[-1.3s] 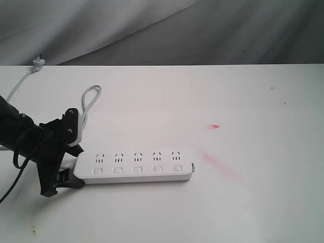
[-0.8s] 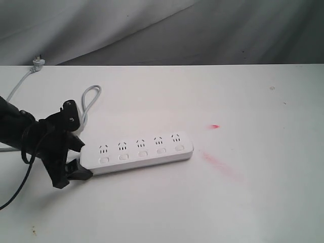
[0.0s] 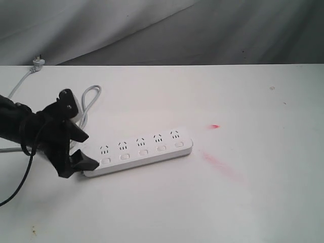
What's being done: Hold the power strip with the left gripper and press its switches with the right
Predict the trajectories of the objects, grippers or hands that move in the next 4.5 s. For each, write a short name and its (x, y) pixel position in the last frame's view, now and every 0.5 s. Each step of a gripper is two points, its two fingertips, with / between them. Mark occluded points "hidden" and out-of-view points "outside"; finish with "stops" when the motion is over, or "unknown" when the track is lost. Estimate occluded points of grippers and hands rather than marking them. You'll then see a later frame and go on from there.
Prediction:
robot's left gripper: (86, 141)/(97, 167) (87, 63)/(89, 67) (77, 36)/(77, 36) outside outside outside outside stops

